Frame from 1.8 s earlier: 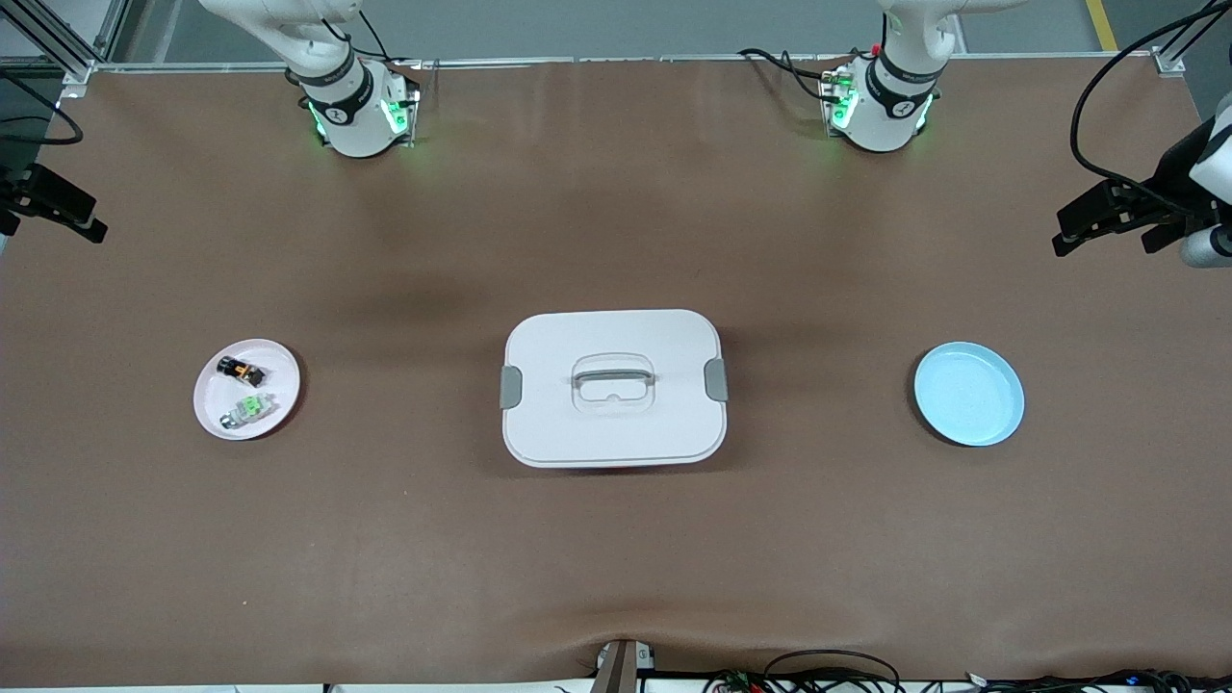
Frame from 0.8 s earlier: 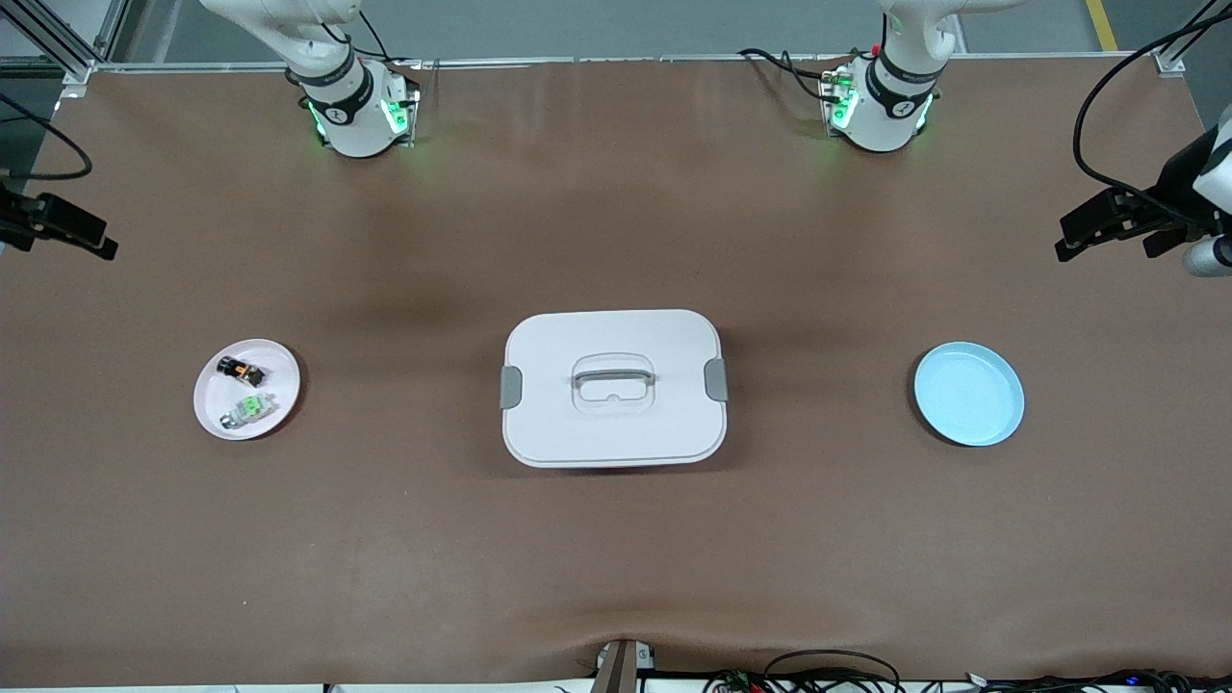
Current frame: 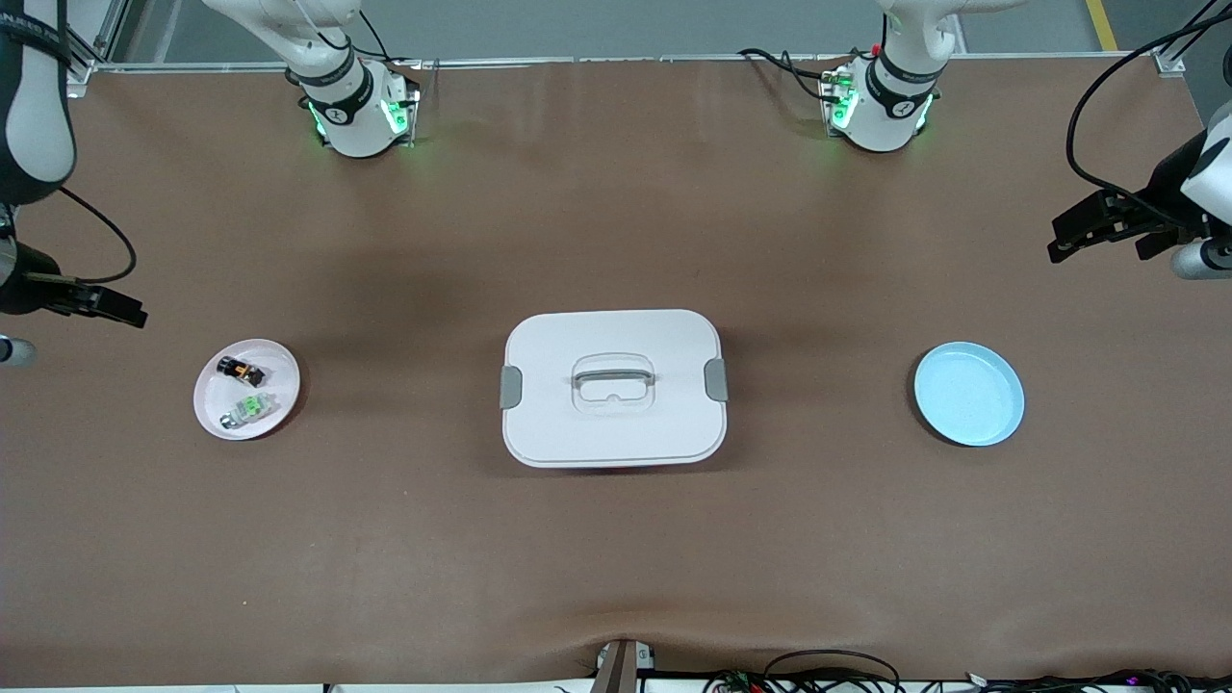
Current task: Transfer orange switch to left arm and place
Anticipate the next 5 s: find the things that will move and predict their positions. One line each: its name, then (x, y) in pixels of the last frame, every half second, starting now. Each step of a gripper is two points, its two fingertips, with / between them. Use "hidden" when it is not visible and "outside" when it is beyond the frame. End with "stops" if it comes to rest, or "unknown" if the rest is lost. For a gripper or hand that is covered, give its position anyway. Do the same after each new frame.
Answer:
black and orange switch: (241, 370) (241, 370) (241, 370) (241, 370) (241, 370) (241, 370) (241, 370) (241, 370) (241, 361) (219, 341) (212, 325)
robot's left gripper: (1055, 256)/(1136, 253) (1054, 257)/(1134, 254) (1053, 257)/(1134, 254) (1052, 260)/(1132, 257) (1051, 264)/(1130, 261) (1047, 275)/(1125, 271) (1041, 293)/(1117, 289) (1031, 313)/(1105, 310) stops
robot's right gripper: (72, 309)/(139, 321) (116, 327)/(176, 338) (150, 347)/(204, 358) (179, 361)/(229, 371) (200, 369)/(248, 378) (209, 369)/(256, 377) (215, 364)/(262, 372) (223, 365)/(258, 371) (223, 357)/(259, 364) (186, 330)/(225, 337) (179, 314)/(220, 320)

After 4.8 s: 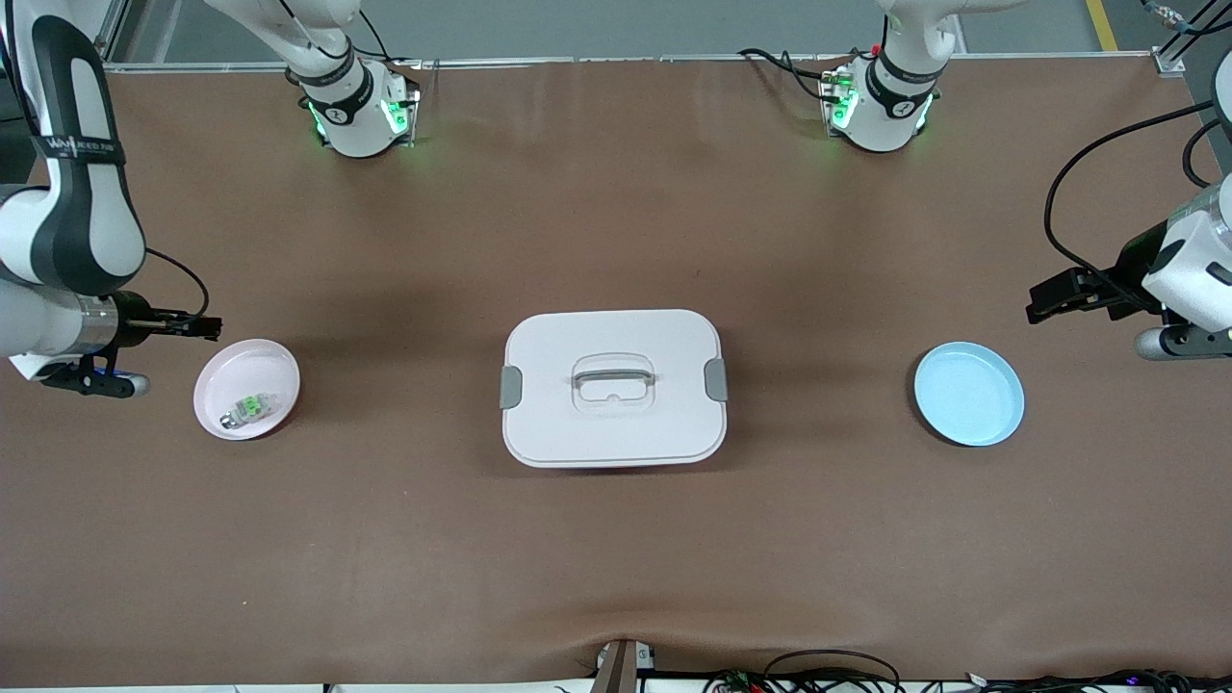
black and orange switch: (202, 327) (235, 320) (280, 312) (345, 302) (406, 286) (457, 287) (520, 299) (585, 299) (647, 286) (675, 279) (685, 275)
robot's left gripper: (1033, 316)/(1107, 313) (1032, 317)/(1107, 314) (1028, 317)/(1103, 314) (1017, 315)/(1092, 315) (967, 306)/(1037, 310) (913, 286)/(970, 296) (814, 259)/(874, 262) (742, 250)/(805, 253) (683, 244)/(749, 252) (665, 234)/(734, 245) (667, 233)/(734, 241)
robot's right gripper: (174, 317)/(215, 324) (194, 309)/(236, 312) (260, 302)/(295, 309) (332, 281)/(358, 296) (395, 259)/(417, 279) (437, 252)/(455, 280) (530, 265)/(545, 304) (581, 269)/(591, 315) (651, 247)/(659, 294) (684, 240)/(692, 285) (687, 239)/(696, 284)

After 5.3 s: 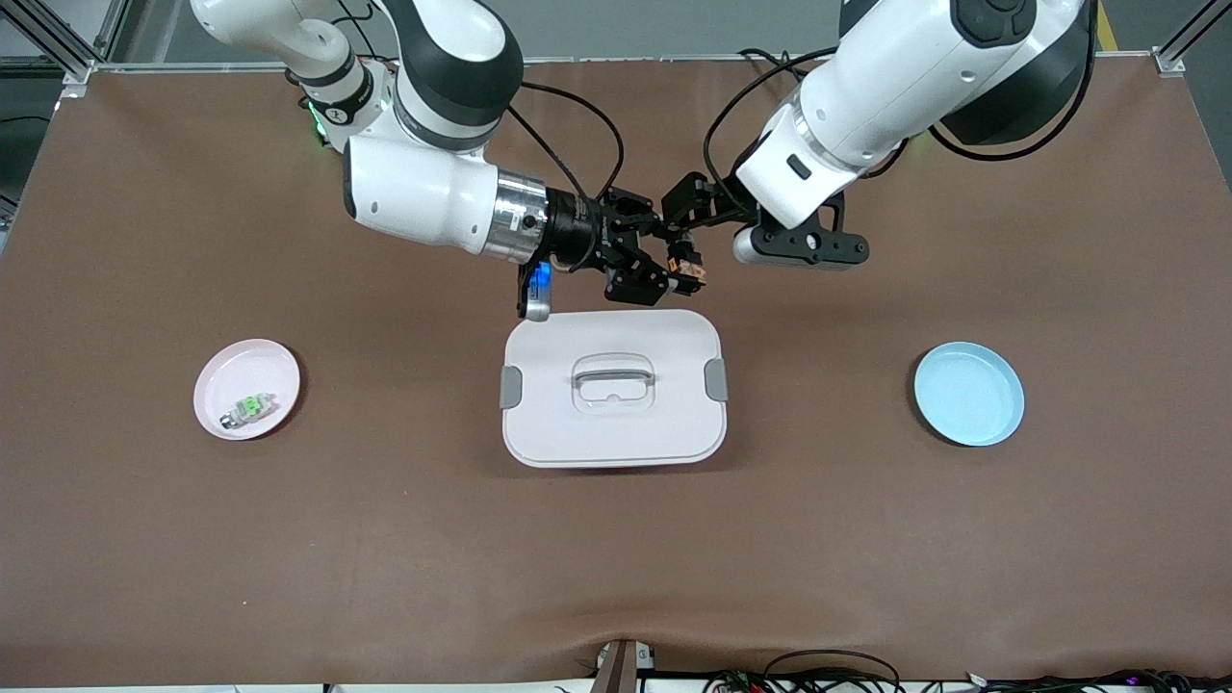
black and orange switch: (685, 275) (685, 275) (685, 275) (686, 276) (687, 277) (690, 278) (727, 286) (788, 315) (901, 354) hidden hidden
robot's left gripper: (669, 234)/(734, 241) (670, 242)/(729, 248) (662, 264)/(719, 270) (663, 270)/(702, 274) (666, 270)/(695, 273) (670, 272)/(699, 275) (707, 278)/(737, 278) (788, 314)/(819, 312) (888, 350)/(917, 348) (938, 370)/(968, 372) (957, 379)/(984, 389)
robot's right gripper: (688, 238)/(696, 283) (688, 239)/(696, 284) (688, 239)/(696, 284) (688, 240)/(696, 285) (688, 241)/(696, 286) (685, 236)/(695, 290) (673, 243)/(682, 303) (625, 242)/(647, 285) (537, 263)/(566, 283) (438, 292)/(482, 302) (299, 303)/(347, 306)

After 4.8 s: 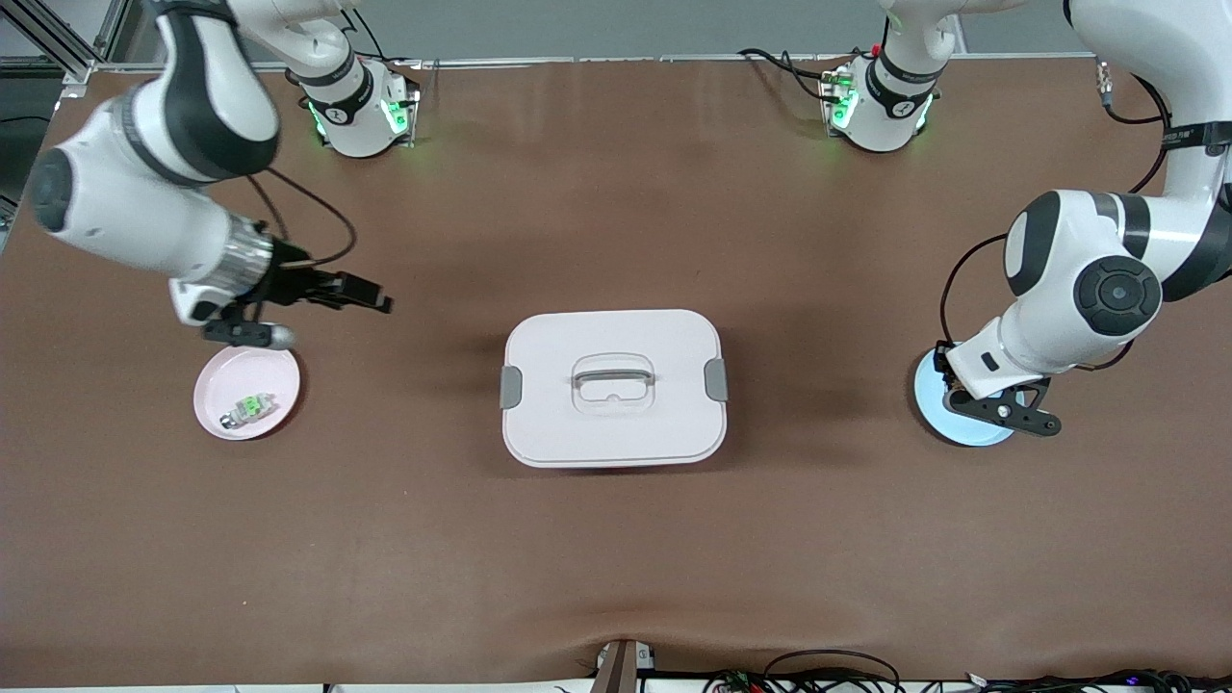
robot's left gripper: (949, 375)/(977, 383) (975, 388)/(998, 405) (979, 384)/(995, 405) (981, 389)/(993, 411) (967, 393)/(976, 415) (963, 391)/(975, 422) (985, 393)/(1012, 442) (1005, 386)/(1056, 428) (1013, 378)/(1076, 404) (1024, 354)/(1094, 358) (1051, 307)/(1126, 300)
robot's right gripper: (345, 303)/(391, 306) (219, 293)/(275, 296) (102, 265)/(174, 271) (83, 266)/(156, 272) (71, 265)/(146, 272) (46, 262)/(120, 272) (51, 263)/(125, 272) (45, 255)/(120, 264) (48, 246)/(122, 255) (44, 239)/(119, 248) (48, 236)/(122, 245)

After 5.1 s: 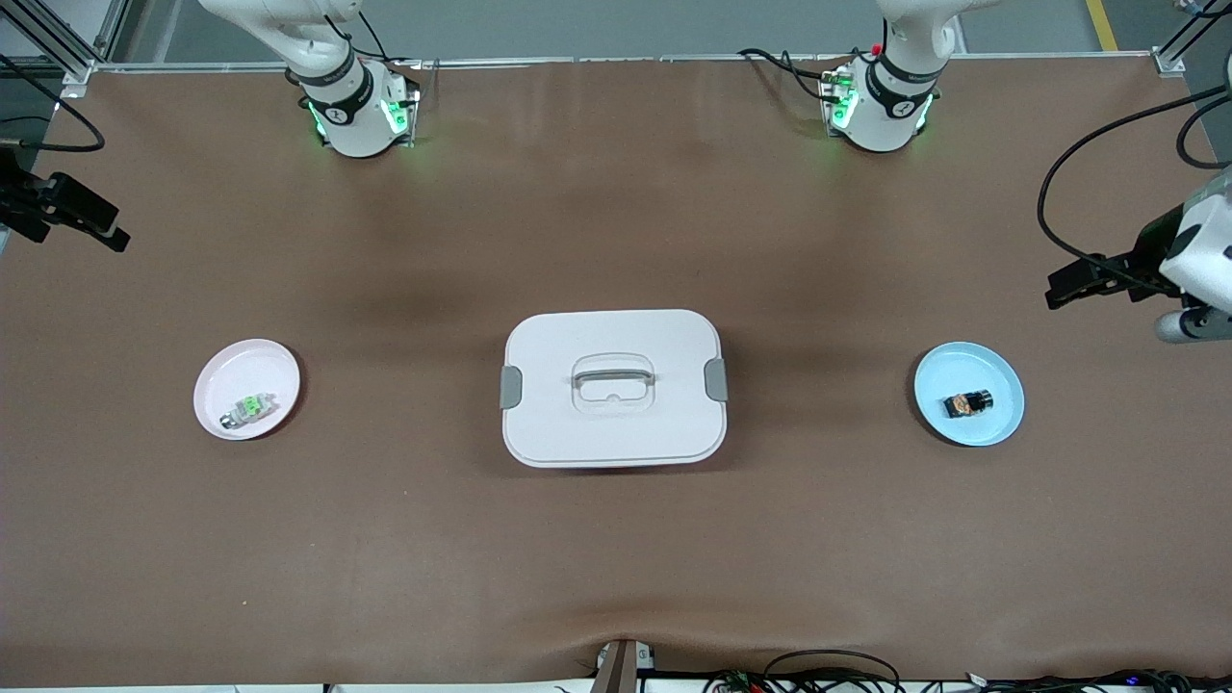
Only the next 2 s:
robot's left gripper: (1053, 302)/(1128, 295) (1072, 291)/(1151, 284) (1067, 240)/(1150, 233) (1053, 225)/(1135, 220) (1051, 220)/(1134, 215)

